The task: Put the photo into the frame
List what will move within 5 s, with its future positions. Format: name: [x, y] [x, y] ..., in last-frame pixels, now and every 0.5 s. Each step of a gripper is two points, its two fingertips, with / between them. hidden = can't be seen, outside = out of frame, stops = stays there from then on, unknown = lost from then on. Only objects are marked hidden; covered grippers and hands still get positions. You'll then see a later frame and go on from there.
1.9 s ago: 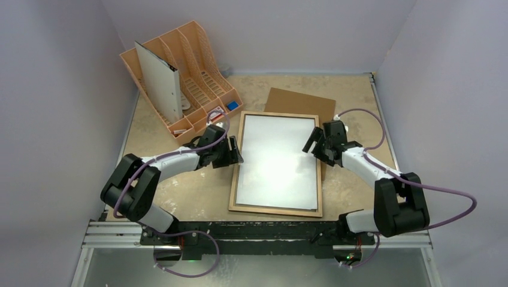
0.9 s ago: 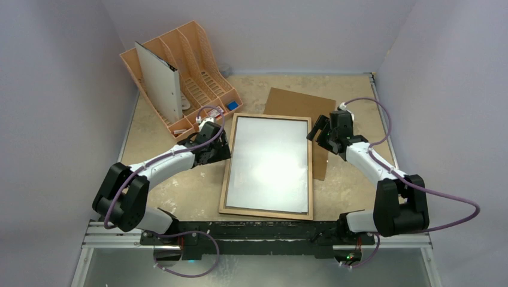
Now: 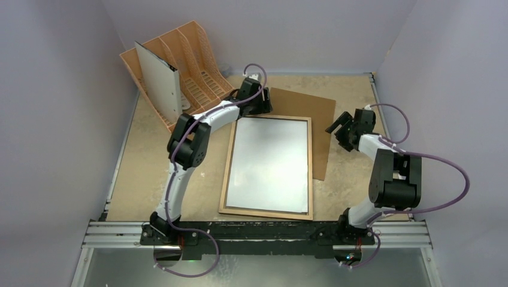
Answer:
wooden picture frame with white sheet: [269, 166] [269, 167] [271, 167] [271, 165] [270, 164] [271, 168] [274, 173] [274, 179] [271, 180] [268, 179] [255, 178]
brown backing board: [297, 133] [298, 132] [300, 130] [300, 127] [299, 123] [305, 128] [318, 135] [324, 140] stops
robot's left gripper: [259, 111]/[272, 109] [264, 109]/[276, 107] [268, 109]/[278, 105] [268, 108]/[277, 104] [266, 106]/[274, 102] [269, 106]/[277, 103] [285, 119]/[292, 117] [276, 120]/[286, 118] [246, 128]/[260, 127] [226, 139]/[243, 138] [224, 140]/[241, 138]
robot's right gripper: [327, 130]/[339, 142] [324, 125]/[334, 136] [325, 122]/[333, 130] [328, 104]/[334, 108] [325, 111]/[331, 117] [325, 121]/[332, 127] [341, 116]/[351, 124] [324, 117]/[336, 124] [313, 145]/[326, 151] [308, 157]/[311, 159] [293, 155]/[296, 158]

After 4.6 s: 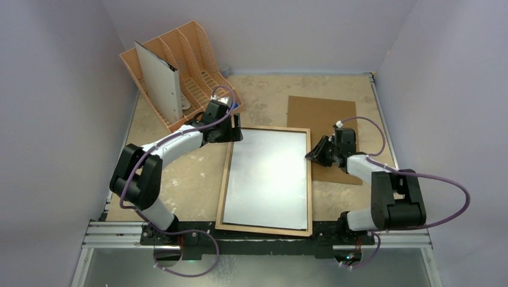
wooden picture frame with white sheet: [267, 179] [251, 178] stops
brown backing board: [324, 140] [320, 139] [320, 139] [320, 139] [320, 139] [330, 147] [331, 160] [331, 172] stops
robot's left gripper: [225, 139]/[242, 138] [224, 140]/[241, 139] [223, 138]/[239, 137] [222, 140]/[238, 137] [210, 149]/[226, 145] [206, 153]/[219, 149] [204, 153]/[217, 148] [201, 147]/[216, 142] [225, 127]/[241, 124] [291, 122]/[304, 125] [312, 132]/[325, 138]
robot's right gripper: [306, 156]/[309, 158] [290, 151]/[296, 156] [285, 119]/[295, 123] [272, 117]/[281, 120] [277, 117]/[286, 119] [288, 116]/[298, 119] [301, 117]/[310, 120] [316, 123]/[327, 129] [340, 127]/[355, 143] [364, 160]/[371, 181] [366, 167]/[372, 189]

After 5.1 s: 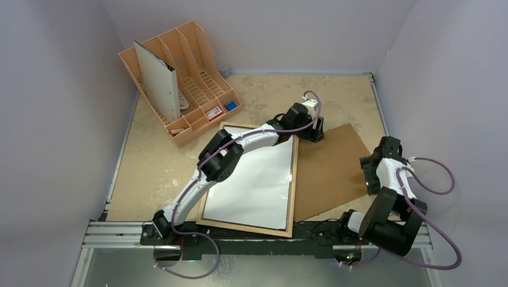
brown backing board: [331, 172] [331, 172] [328, 167] [327, 159] [327, 154] [327, 154] [328, 153] [331, 145] [335, 136] [342, 130] [343, 132]
robot's left gripper: [311, 132]/[324, 138] [312, 131]/[325, 137] [311, 133]/[325, 138] [309, 130]/[320, 133] [311, 136]/[321, 139] [304, 130]/[319, 134] [300, 123]/[315, 128] [300, 122]/[313, 126] [301, 120]/[313, 124] [306, 123]/[317, 127] [306, 126]/[317, 128]
robot's right gripper: [364, 170]/[370, 191] [361, 174]/[367, 195] [360, 167]/[366, 187] [360, 146]/[370, 163] [360, 126]/[373, 139] [369, 133]/[381, 150] [351, 150]/[362, 167] [348, 144]/[358, 159] [354, 132]/[364, 145] [365, 104]/[378, 114] [366, 105]/[379, 115]

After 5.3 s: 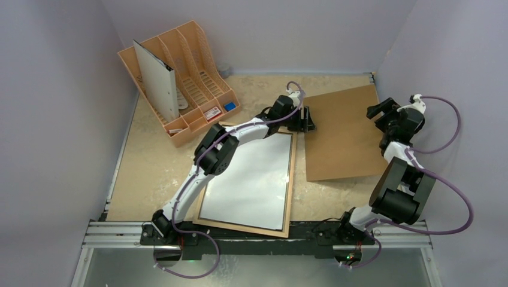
brown backing board: [344, 134] [338, 141] [331, 148] [325, 155] [320, 156] [320, 156] [320, 156] [320, 155] [323, 151] [321, 139] [309, 110]
robot's left gripper: [307, 129]/[317, 130] [306, 131]/[316, 132] [304, 133]/[315, 134] [297, 139]/[309, 140] [275, 144]/[291, 145] [274, 149]/[286, 147] [276, 153]/[287, 151] [283, 150]/[288, 147] [293, 138]/[295, 138] [295, 127]/[297, 127] [288, 97]/[290, 97]
robot's right gripper: [367, 108]/[380, 118] [367, 113]/[379, 124] [364, 118]/[375, 130] [344, 130]/[353, 140] [338, 131]/[347, 141] [339, 131]/[348, 142] [339, 132]/[348, 142] [339, 132]/[348, 141] [342, 134]/[351, 145] [344, 123]/[358, 136] [331, 103]/[349, 112]

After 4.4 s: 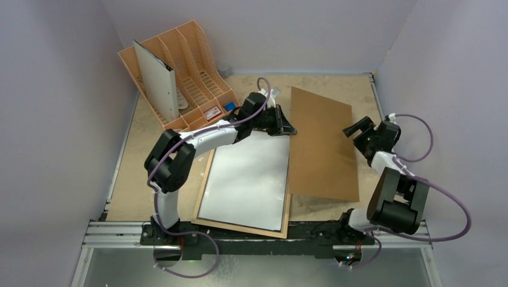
wooden picture frame with white sheet: [246, 178] [246, 178] [246, 178] [246, 178] [246, 178] [246, 178] [246, 178] [246, 178] [246, 178] [248, 178] [264, 178]
brown backing board: [324, 146] [312, 118] [302, 103] [296, 104] [294, 104] [297, 102] [309, 92] [310, 94] [307, 99] [295, 107] [289, 109]
robot's left gripper: [295, 132]/[296, 131] [291, 103]/[292, 103] [282, 93]/[283, 93] [278, 92]/[279, 91] [274, 91]/[275, 91] [279, 89]/[282, 87] [265, 80]/[282, 72] [226, 108]/[247, 103] [196, 159]/[217, 154] [204, 172]/[222, 165] [225, 167]/[238, 158]
robot's right gripper: [344, 130]/[356, 143] [341, 105]/[358, 117] [296, 107]/[316, 112] [269, 126]/[291, 124] [284, 140]/[298, 138] [299, 137]/[299, 137] [307, 123]/[307, 123] [327, 95]/[327, 95] [325, 83]/[325, 83] [322, 83]/[322, 83] [316, 93]/[316, 93]

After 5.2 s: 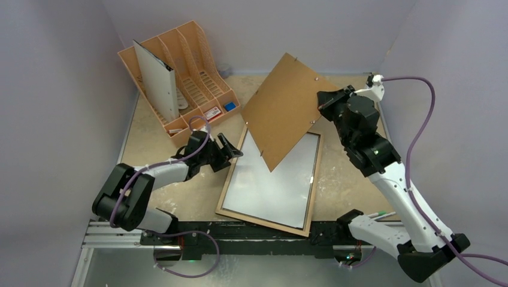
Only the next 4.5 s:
wooden picture frame with white sheet: [273, 178] [274, 178] [274, 178] [275, 177] [278, 169] [280, 165] [282, 162] stops
brown backing board: [287, 109] [287, 108] [287, 110] [287, 113] [287, 114] [286, 104] [286, 95] [280, 95] [274, 98] [266, 101]
robot's left gripper: [231, 163]/[242, 153] [227, 160]/[237, 156] [232, 162]/[238, 160] [233, 161]/[238, 159] [237, 157]/[241, 154] [238, 152]/[245, 147] [229, 133]/[241, 119] [223, 122]/[231, 107] [218, 122]/[225, 106] [233, 110]/[234, 106]

